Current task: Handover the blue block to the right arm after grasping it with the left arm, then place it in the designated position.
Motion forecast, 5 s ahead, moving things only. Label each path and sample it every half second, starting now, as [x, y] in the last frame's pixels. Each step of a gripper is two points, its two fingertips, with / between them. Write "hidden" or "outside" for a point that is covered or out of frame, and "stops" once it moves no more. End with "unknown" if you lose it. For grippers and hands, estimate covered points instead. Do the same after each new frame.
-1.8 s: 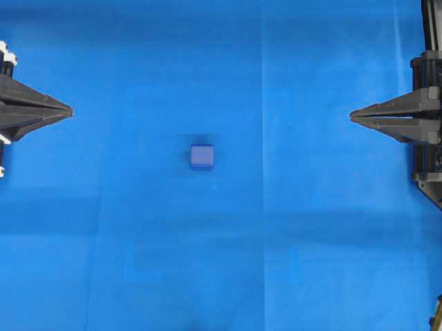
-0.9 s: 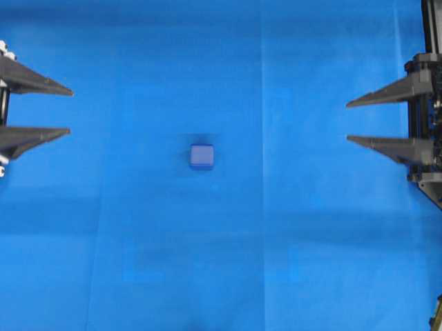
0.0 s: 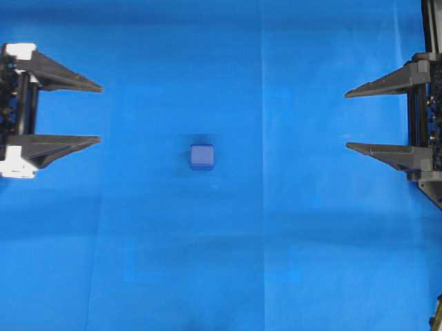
robot's left gripper: [103, 81]/[97, 145] [176, 88]/[173, 150] [231, 91]/[230, 153] [227, 112]/[230, 167] [223, 123]/[225, 177] [225, 122]/[226, 176] [225, 122]/[225, 176] [225, 123]/[226, 176] [220, 126]/[221, 179] [218, 135]/[219, 184] [212, 144]/[214, 188]
robot's right gripper: [355, 153]/[350, 88] [354, 152]/[349, 87] [352, 152]/[347, 88] [352, 152]/[347, 87] [352, 153]/[347, 88] [350, 153]/[345, 88] [350, 153]/[345, 88] [349, 153]/[344, 89] [346, 154]/[341, 90] [343, 155]/[339, 91] [338, 156]/[334, 93]

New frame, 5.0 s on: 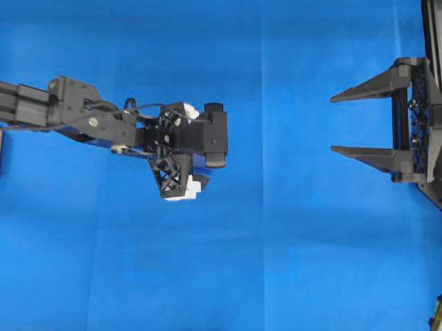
blue block: [202, 157] [202, 157] [202, 157] [199, 157] [194, 155] [187, 145] [184, 141] [183, 138] [182, 137] [182, 137] [178, 134]
robot's left gripper: [212, 145]/[214, 188] [212, 147]/[213, 190] [211, 153]/[212, 177] [209, 153]/[210, 177] [206, 148]/[206, 175] [201, 134]/[200, 165] [196, 129]/[196, 161] [197, 129]/[196, 161] [197, 129]/[196, 161] [197, 129]/[196, 161] [196, 123]/[194, 157]

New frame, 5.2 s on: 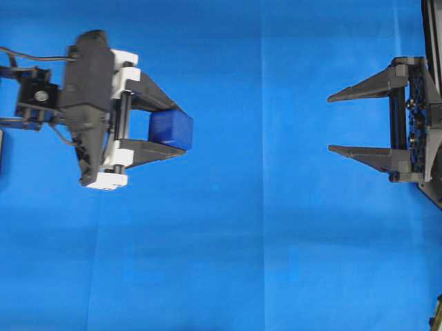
blue block: [171, 130] [157, 126] [157, 126] [156, 127] [156, 127] [155, 128] [155, 128] [155, 129] [155, 129] [155, 130] [155, 133]
robot's left gripper: [188, 119]/[186, 154] [174, 114]/[171, 149] [174, 113]/[171, 149] [173, 114]/[170, 149] [173, 115]/[169, 150] [173, 116]/[169, 152] [173, 116]/[169, 152] [173, 117]/[169, 153] [172, 117]/[169, 153] [172, 118]/[169, 153] [172, 123]/[168, 159]
robot's right gripper: [336, 156]/[331, 92] [335, 155]/[331, 91] [332, 156]/[327, 89] [323, 156]/[321, 90] [323, 155]/[325, 110] [325, 156]/[328, 116] [326, 156]/[330, 116] [326, 155]/[331, 116] [325, 155]/[330, 115] [309, 157]/[310, 125] [253, 167]/[241, 138]

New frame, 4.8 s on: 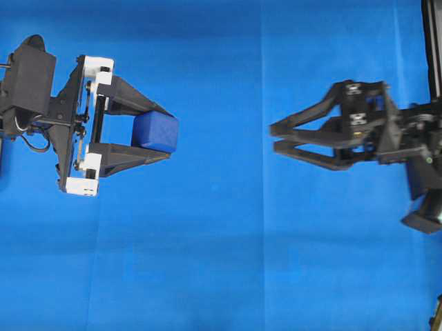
blue block: [155, 132] [155, 137] [154, 137] [154, 137] [154, 138] [154, 139] [183, 138] [242, 135] [263, 132] [274, 127] [283, 122]
robot's left gripper: [172, 120]/[168, 156] [172, 125]/[167, 161] [172, 125]/[167, 161] [172, 126]/[167, 162] [172, 126]/[167, 162] [173, 114]/[165, 178] [167, 111]/[158, 177] [164, 111]/[155, 176] [164, 111]/[155, 176] [164, 111]/[154, 177] [164, 116]/[153, 182]
robot's right gripper: [278, 165]/[273, 134] [203, 166]/[181, 137] [165, 166]/[137, 137] [154, 157]/[133, 135] [151, 148]/[137, 131] [151, 148]/[137, 131] [175, 150]/[162, 133] [239, 145]/[232, 127] [257, 141]/[251, 122] [263, 147]/[258, 116] [274, 139]/[272, 105]

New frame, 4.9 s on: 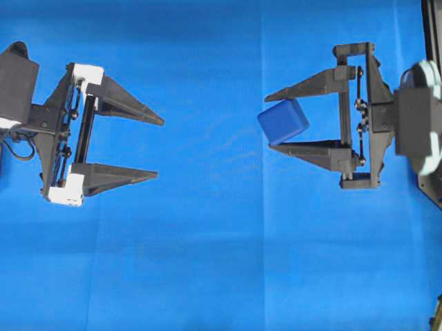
blue block: [283, 122] [284, 120] [285, 117] [285, 117] [285, 117] [290, 120] [296, 123] [287, 131] [273, 141] [242, 149] [211, 156]
robot's right gripper: [273, 142]/[271, 108] [274, 138]/[273, 104] [274, 138]/[273, 104] [274, 138]/[273, 105] [274, 138]/[273, 104] [280, 138]/[282, 108] [285, 140]/[288, 111] [285, 141]/[287, 111] [261, 160]/[261, 132] [215, 172]/[215, 149] [195, 177]/[196, 156]

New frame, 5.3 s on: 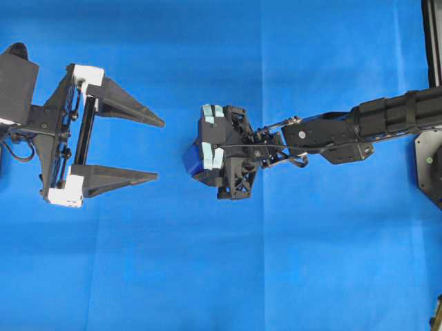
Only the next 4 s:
blue block: [198, 159] [198, 161] [215, 162] stops
robot's right gripper: [190, 178]/[191, 157] [190, 179]/[191, 159] [194, 187]/[199, 147] [195, 177]/[200, 133] [228, 158]/[235, 108] [279, 141]/[287, 86] [285, 139]/[291, 81] [294, 151]/[291, 91] [296, 155]/[291, 96]

